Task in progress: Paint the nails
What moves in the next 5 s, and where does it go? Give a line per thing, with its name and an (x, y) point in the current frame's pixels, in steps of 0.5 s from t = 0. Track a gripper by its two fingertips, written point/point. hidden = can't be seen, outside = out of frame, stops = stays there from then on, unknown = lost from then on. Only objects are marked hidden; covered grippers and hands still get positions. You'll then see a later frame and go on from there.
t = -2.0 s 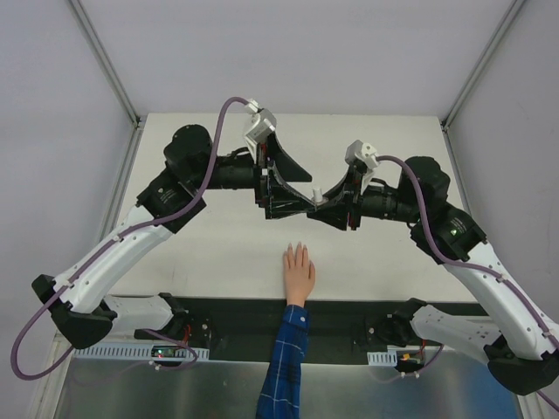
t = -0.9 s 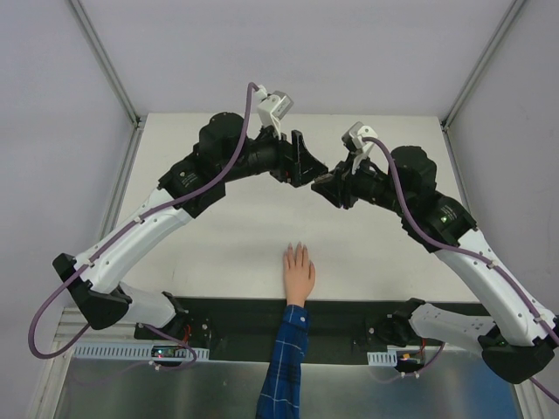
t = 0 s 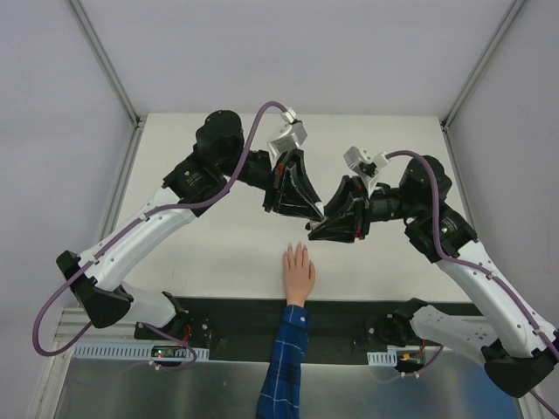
nail polish bottle with white cap: (317, 219) (318, 200) (322, 182) (324, 181) (325, 188) (323, 193) (322, 194) (324, 188) (326, 187) (323, 201) (319, 215)
robot's left gripper: (327, 211)/(325, 215) (321, 178)/(322, 203) (311, 157)/(324, 166) (323, 165)/(333, 170) (335, 181)/(336, 184) (335, 203)/(328, 214) (319, 175)/(321, 197) (321, 168)/(334, 182) (327, 173)/(335, 179) (335, 204)/(334, 207) (326, 184)/(322, 204)
robot's right gripper: (308, 234)/(307, 227) (308, 212)/(310, 205) (313, 191)/(318, 185) (312, 189)/(317, 184) (313, 199)/(317, 193) (313, 230)/(312, 222) (313, 207)/(315, 200) (314, 197)/(317, 191) (315, 194)/(320, 188) (314, 222)/(316, 215) (309, 228)/(309, 221)

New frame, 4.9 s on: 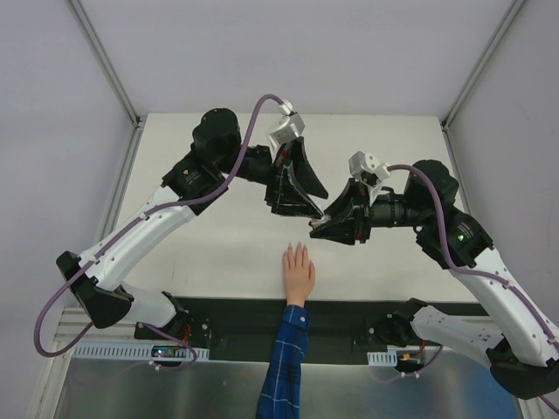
nail polish bottle with white cap: (320, 219) (318, 202) (321, 186) (325, 194) (328, 207) (328, 200) (328, 193) (327, 196) (321, 215) (324, 207) (330, 188)
robot's left gripper: (329, 195)/(324, 212) (312, 167)/(323, 180) (309, 170)/(325, 181) (329, 181)/(330, 182) (325, 219)/(324, 222) (316, 177)/(321, 201) (309, 163)/(327, 179) (326, 175)/(336, 185) (331, 202)/(330, 205) (321, 187)/(318, 211) (316, 165)/(331, 182)
robot's right gripper: (310, 231)/(310, 223) (310, 207)/(313, 200) (312, 195)/(317, 189) (316, 194)/(320, 189) (309, 240)/(308, 232) (314, 220)/(316, 212) (316, 202)/(320, 195) (320, 198)/(325, 192) (315, 223)/(316, 215) (315, 227)/(315, 220) (320, 192)/(325, 186)

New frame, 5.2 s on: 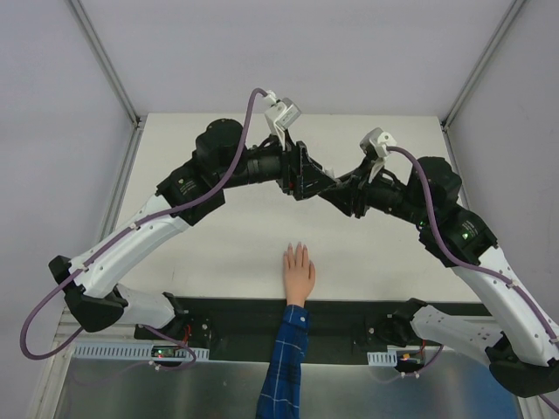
nail polish bottle with white cap: (331, 181) (330, 184) (324, 205) (322, 216) (329, 199) (330, 189) (322, 212) (317, 225) (321, 219) (324, 211) (323, 209)
robot's left gripper: (323, 167)/(336, 180) (330, 168)/(337, 173) (337, 201)/(337, 204) (328, 211)/(318, 235) (319, 168)/(327, 185) (334, 176)/(339, 181) (336, 203)/(335, 207) (332, 213)/(323, 228) (318, 191)/(318, 209) (322, 200)/(323, 211) (324, 204)/(325, 206)
robot's right gripper: (321, 190)/(326, 184) (320, 190)/(324, 184) (318, 217)/(320, 209) (314, 240)/(312, 232) (318, 204)/(322, 198) (320, 197)/(325, 191) (314, 226)/(316, 219) (309, 242)/(307, 235) (314, 229)/(315, 221) (316, 223)/(318, 215) (314, 221)/(317, 214)

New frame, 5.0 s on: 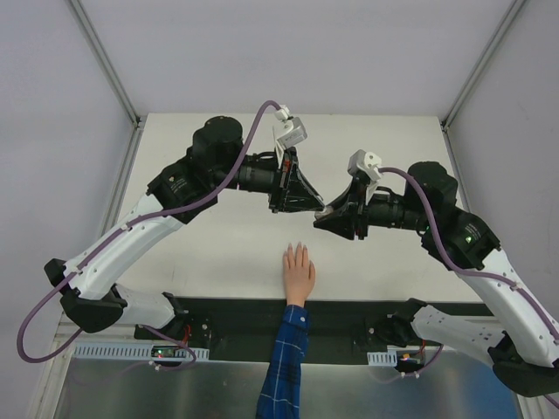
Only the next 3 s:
nail polish bottle with white cap: (324, 209) (299, 196) hidden hidden hidden (218, 222) (218, 222)
robot's left gripper: (324, 204)/(325, 206) (302, 186)/(304, 189) (218, 203)/(221, 202) (210, 212)/(213, 211) (212, 214)/(215, 213) (204, 215)/(226, 207) (221, 151)/(251, 154)
robot's right gripper: (315, 221)/(317, 214) (321, 221)/(340, 194) (339, 239)/(362, 217) (340, 243)/(364, 222) (338, 245)/(362, 225) (340, 242)/(365, 224) (410, 199)/(453, 198)

